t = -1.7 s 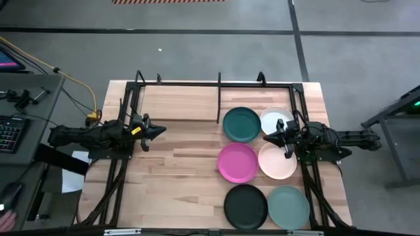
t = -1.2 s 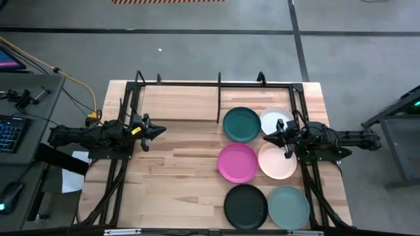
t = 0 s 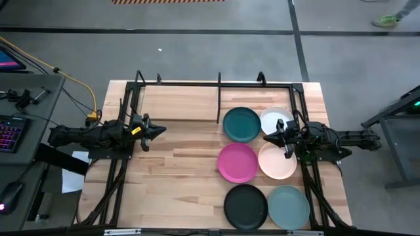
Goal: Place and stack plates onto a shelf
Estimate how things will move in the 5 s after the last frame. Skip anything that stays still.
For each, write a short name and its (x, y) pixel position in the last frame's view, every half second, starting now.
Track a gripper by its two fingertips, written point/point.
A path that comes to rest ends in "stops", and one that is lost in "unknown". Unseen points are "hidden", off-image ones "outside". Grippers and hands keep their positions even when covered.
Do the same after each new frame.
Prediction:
white plate: (278, 123) (278, 123) (278, 123) (278, 123) (278, 123) (278, 123) (278, 123) (278, 123) (278, 124) (279, 123) (263, 95)
robot's right gripper: (263, 139)/(263, 139) (263, 138)/(263, 138) (290, 95)/(290, 95) (254, 103)/(254, 103) (261, 119)/(261, 119) (268, 137)/(268, 137) (263, 133)/(269, 131) (264, 140)/(272, 136) (267, 141)/(273, 137) (271, 132)/(271, 132) (258, 105)/(258, 105)

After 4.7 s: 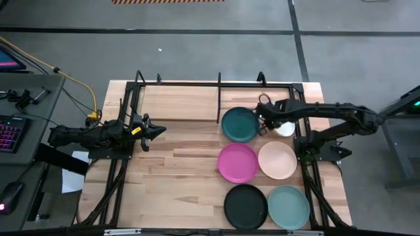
white plate: (280, 122) (253, 77) (210, 86) (196, 94) (200, 101) (202, 104) stops
robot's right gripper: (269, 124)/(269, 124) (242, 93)/(242, 93) (192, 101)/(192, 101) (195, 118)/(195, 118) (199, 120)/(199, 120) (193, 120)/(195, 113) (206, 137)/(205, 130) (239, 153)/(239, 145) (256, 151)/(262, 148) (248, 153)/(254, 150) (251, 153)/(252, 153)

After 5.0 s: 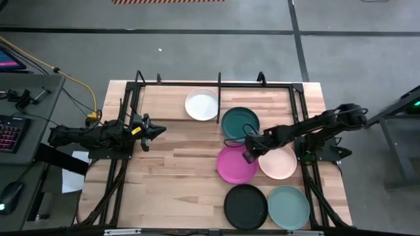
magenta plate: (237, 163) (227, 167) (232, 163) (232, 163) (232, 163) (232, 162) (232, 162) (220, 164) (196, 151) (180, 142) (166, 124)
robot's right gripper: (251, 153)/(252, 153) (238, 150)/(238, 150) (246, 148)/(246, 148) (245, 151)/(245, 150) (243, 152)/(248, 148) (245, 155)/(251, 152) (248, 156)/(249, 156) (233, 150)/(233, 150) (213, 144)/(213, 144) (200, 142)/(200, 142) (183, 123)/(183, 123)

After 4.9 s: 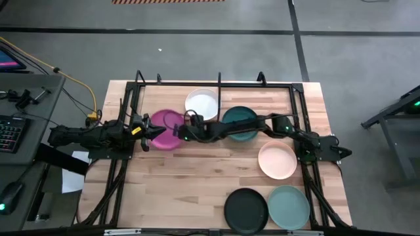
magenta plate: (167, 129) (163, 104) stops
robot's left gripper: (166, 129)/(166, 129) (166, 129)/(166, 129) (166, 129)/(166, 129) (166, 129)/(166, 129) (166, 129)/(166, 129) (165, 128)/(165, 128) (160, 116)/(160, 116) (169, 112)/(169, 112) (170, 111)/(171, 116) stops
robot's right gripper: (184, 129)/(184, 129) (181, 110)/(181, 110) (177, 107)/(179, 109) (177, 103)/(183, 104) (190, 133)/(195, 129) (235, 154)/(240, 150) (242, 137)/(245, 134) (247, 117)/(251, 116) (258, 126)/(264, 127) (255, 123)/(261, 125) (254, 125)/(258, 126)

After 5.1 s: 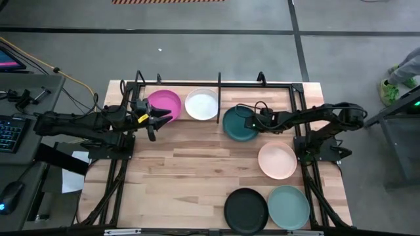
dark teal plate: (241, 123) (244, 130) (233, 139) (191, 125) (167, 98) (159, 102) (161, 103) stops
robot's left gripper: (171, 112)/(172, 116) (170, 110)/(172, 115) (168, 103)/(168, 108) (152, 88)/(151, 93) (150, 87)/(147, 90) (149, 87)/(147, 90) (150, 87)/(147, 90) (150, 87)/(147, 90) (150, 88)/(148, 92) (160, 96)/(159, 100) (180, 119)/(180, 124)
robot's right gripper: (255, 125)/(258, 126) (261, 121)/(261, 121) (254, 138)/(254, 138) (207, 107)/(207, 107) (184, 90)/(184, 90) (177, 97)/(177, 97) (178, 99)/(178, 100) (175, 96)/(180, 97) (174, 90)/(178, 88) (207, 105)/(210, 100) (241, 130)/(244, 126)

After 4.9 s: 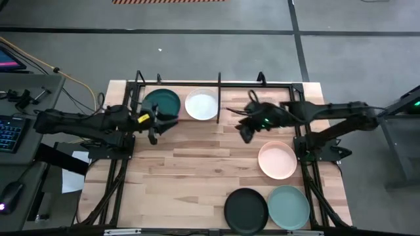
pale pink plate: (278, 160) (278, 160) (278, 159) (278, 155) (275, 159) (264, 157) (229, 155) (192, 130) (215, 96) (232, 94) (239, 102)
robot's left gripper: (177, 116)/(177, 121) (185, 122)/(185, 127) (185, 119)/(185, 124) (185, 119)/(185, 124) (184, 118)/(185, 122) (184, 117)/(185, 122) (173, 106)/(173, 111) (154, 89)/(154, 93) (151, 88)/(150, 92) stops
robot's right gripper: (236, 127)/(239, 123) (264, 145)/(267, 141) (276, 146)/(279, 142) (279, 145)/(282, 141) (278, 145)/(281, 141) (277, 144)/(277, 144) (241, 142)/(241, 142) (203, 121)/(203, 121) (230, 83)/(230, 83) (274, 92)/(274, 92) (255, 105)/(255, 105)

